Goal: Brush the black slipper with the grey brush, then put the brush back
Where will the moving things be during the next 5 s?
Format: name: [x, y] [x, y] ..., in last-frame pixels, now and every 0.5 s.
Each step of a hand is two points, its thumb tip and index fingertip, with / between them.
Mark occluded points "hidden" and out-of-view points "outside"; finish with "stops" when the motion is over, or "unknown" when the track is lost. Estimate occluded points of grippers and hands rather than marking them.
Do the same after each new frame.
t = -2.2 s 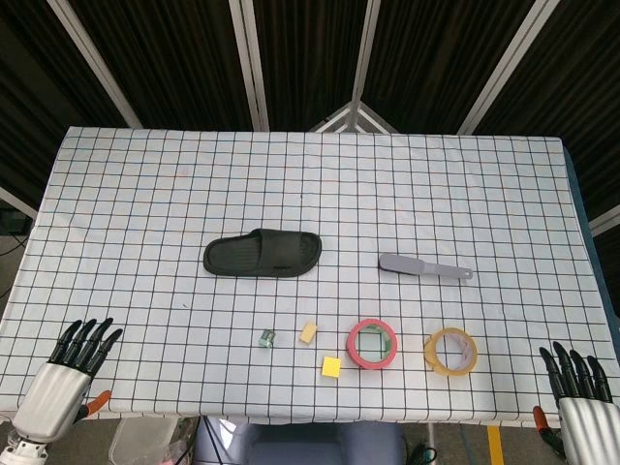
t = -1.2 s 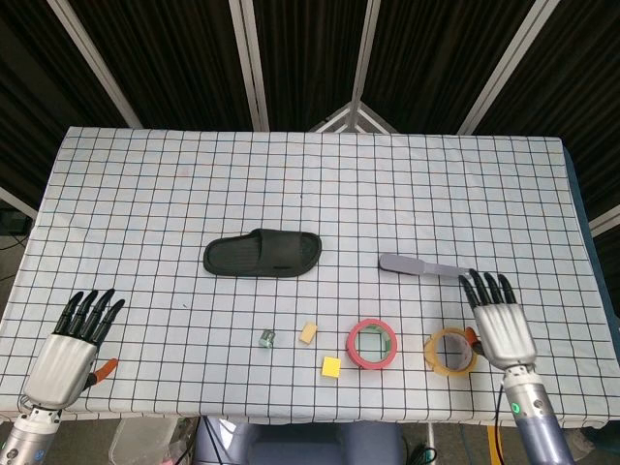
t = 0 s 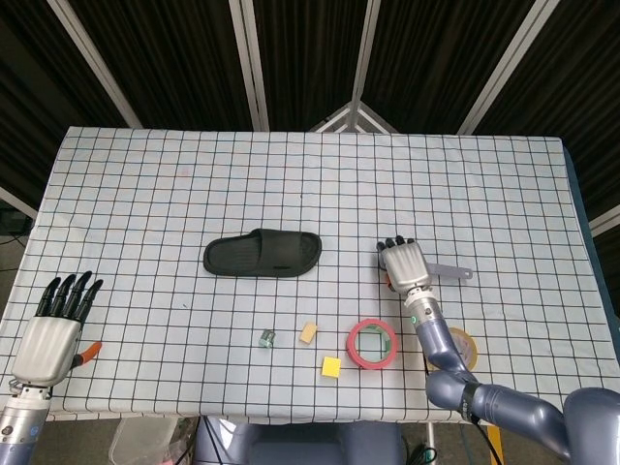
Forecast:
grey brush: [423, 266] [423, 266] [425, 266] [427, 268] [426, 269] [422, 266] [401, 261] [354, 259] [318, 258] [299, 251] [297, 248]
left robot hand: [100, 343]/[102, 281] [100, 343]/[101, 281] [101, 344]/[103, 281] [101, 345]/[104, 282] [103, 346]/[106, 284] [118, 343]/[127, 284] [154, 323]/[171, 272] [187, 299]/[206, 253] [201, 290]/[217, 247] stops
right robot hand: [387, 276]/[380, 245] [392, 273]/[386, 244] [396, 274]/[390, 246] [398, 274]/[393, 247] [397, 273]/[393, 247] [394, 271]/[388, 245] [371, 268]/[364, 243] [326, 270]/[317, 243] [290, 268]/[283, 241] [271, 260]/[263, 235] [270, 256]/[260, 231]

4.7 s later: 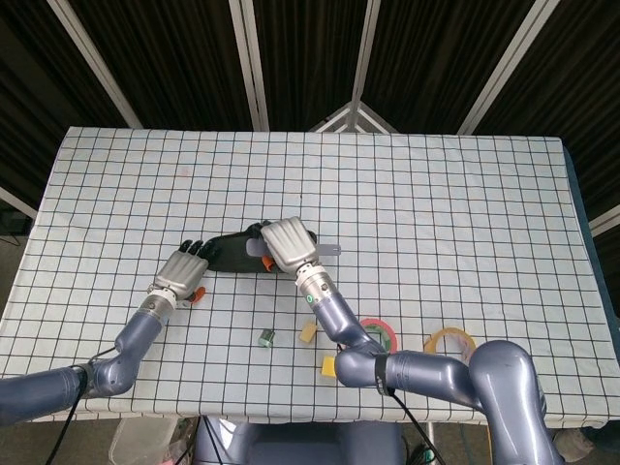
grey brush: [292, 249] [301, 247] [310, 245] [299, 251] [303, 251] [326, 243] [337, 237] [401, 231] [425, 264] [431, 275] [430, 275]
left robot hand: [203, 289]/[217, 246] [205, 287]/[217, 246] [205, 286]/[217, 246] [205, 286]/[216, 247] [205, 287]/[216, 248] [204, 288]/[217, 248] [213, 296]/[226, 252] [206, 305]/[219, 244] [147, 329]/[160, 268] [138, 333]/[151, 272] [135, 340]/[147, 278]
right robot hand: [264, 258]/[254, 232] [273, 256]/[264, 230] [282, 255]/[273, 229] [271, 262]/[262, 235] [276, 262]/[268, 236] [299, 254]/[290, 227] [308, 250]/[297, 221] [369, 238]/[363, 208] [395, 267]/[392, 239] [402, 278]/[397, 251] [399, 284]/[386, 248]

